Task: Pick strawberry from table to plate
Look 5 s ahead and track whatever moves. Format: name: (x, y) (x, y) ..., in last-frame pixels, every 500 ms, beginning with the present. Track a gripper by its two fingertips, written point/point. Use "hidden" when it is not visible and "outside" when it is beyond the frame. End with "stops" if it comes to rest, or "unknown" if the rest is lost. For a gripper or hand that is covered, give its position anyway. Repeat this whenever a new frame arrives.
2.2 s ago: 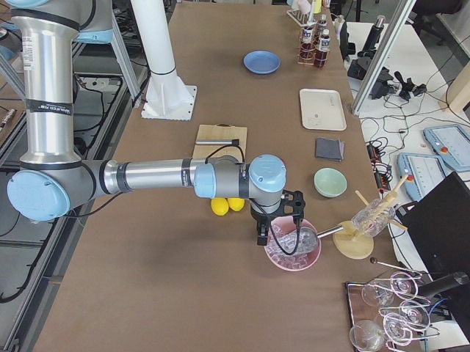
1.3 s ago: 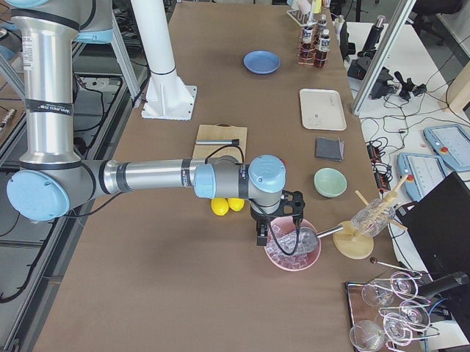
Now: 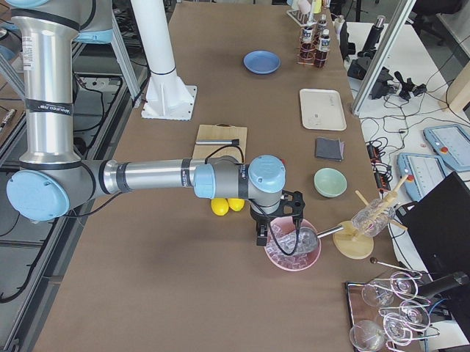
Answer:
robot's left gripper: outside outside outside outside outside outside outside (278, 15)/(276, 20) (272, 34)/(271, 38) (267, 45)/(266, 50) (266, 48)/(265, 54)
robot's right gripper: (263, 214)/(261, 240) (262, 214)/(261, 240) (262, 214)/(260, 240) (262, 214)/(260, 240) (263, 212)/(262, 238) (271, 201)/(273, 227) (282, 184)/(286, 207) (291, 173)/(296, 195) (298, 173)/(301, 194) (296, 170)/(299, 190) (295, 164)/(297, 183)

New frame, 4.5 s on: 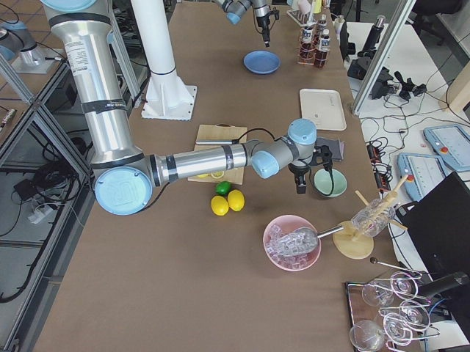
blue plate: (261, 62) (261, 63) (261, 63) (262, 63) (266, 65) (269, 67) (271, 71) (262, 84) (255, 93) (249, 99) (245, 104)
robot's left gripper: (267, 45)/(266, 50) (266, 48)/(265, 53) (264, 53)/(262, 58) (263, 57)/(262, 59) (264, 55)/(264, 55) (272, 52)/(272, 52) (271, 63)/(271, 63) (263, 73)/(263, 74) (248, 88)/(248, 88) (243, 93)/(243, 93) (243, 93)/(243, 94)
robot's right gripper: (296, 170)/(299, 190) (295, 164)/(297, 184) (295, 159)/(297, 178) (294, 158)/(297, 177) (295, 157)/(297, 176) (296, 153)/(298, 172) (295, 148)/(297, 166) (285, 149)/(287, 165) (280, 150)/(282, 166) stops

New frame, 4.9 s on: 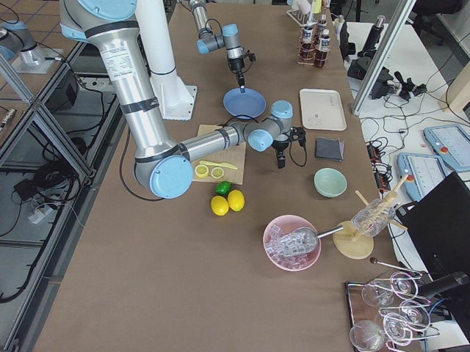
red strawberry: hidden hidden (281, 163) (282, 161) (284, 159) (281, 148) (277, 133) (264, 112) (253, 100) (246, 100) (245, 102)
robot's left gripper: (243, 93)/(243, 94) (243, 94)/(243, 94) (243, 91)/(245, 93) (243, 89)/(245, 92) (248, 86)/(250, 89) (266, 69)/(265, 75) (278, 36)/(273, 43) (283, 16)/(278, 22) outside/(278, 6) outside outside
robot's right gripper: (278, 152)/(280, 167) (278, 154)/(280, 169) (280, 153)/(282, 168) (281, 155)/(283, 169) (282, 159)/(283, 164) (284, 148)/(285, 154) (278, 132)/(279, 137) (266, 107)/(266, 112) (251, 96)/(251, 100) (244, 97)/(245, 101) (246, 101)/(247, 105)

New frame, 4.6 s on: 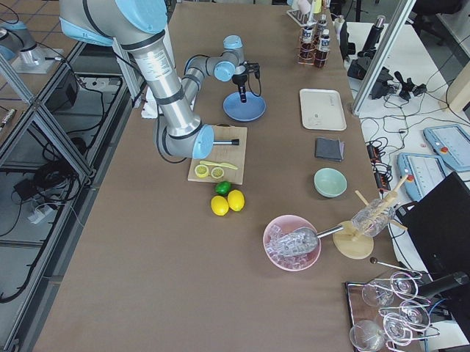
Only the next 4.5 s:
robot's right gripper: (244, 98)/(245, 102) (247, 103)/(247, 107) (247, 105)/(248, 109) (249, 98)/(250, 109) (261, 100)/(262, 111) (278, 140)/(281, 156) (279, 175)/(282, 197) (269, 199)/(271, 224) (264, 217)/(265, 244) (265, 218)/(266, 245)

